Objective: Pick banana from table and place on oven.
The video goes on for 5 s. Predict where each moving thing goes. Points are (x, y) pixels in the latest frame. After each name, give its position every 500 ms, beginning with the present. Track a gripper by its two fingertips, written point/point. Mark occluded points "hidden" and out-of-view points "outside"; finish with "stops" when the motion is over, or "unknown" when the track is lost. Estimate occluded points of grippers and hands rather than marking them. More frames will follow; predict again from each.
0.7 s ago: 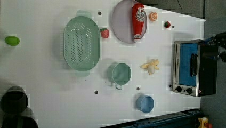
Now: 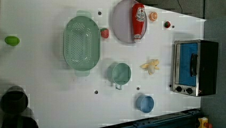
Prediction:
peeled toy banana: (151, 66) (151, 66) (151, 66) (151, 66) (155, 65) (165, 62) (176, 58) (197, 53) (218, 56) (218, 64) (215, 67)
robot gripper: outside outside (156, 68)/(165, 80) (150, 64)/(158, 75) (149, 64)/(155, 74) (160, 62)/(165, 70) (171, 60)/(175, 67) (195, 56)/(197, 62) (216, 58)/(218, 64) (215, 66)/(218, 72) (212, 70)/(216, 75)

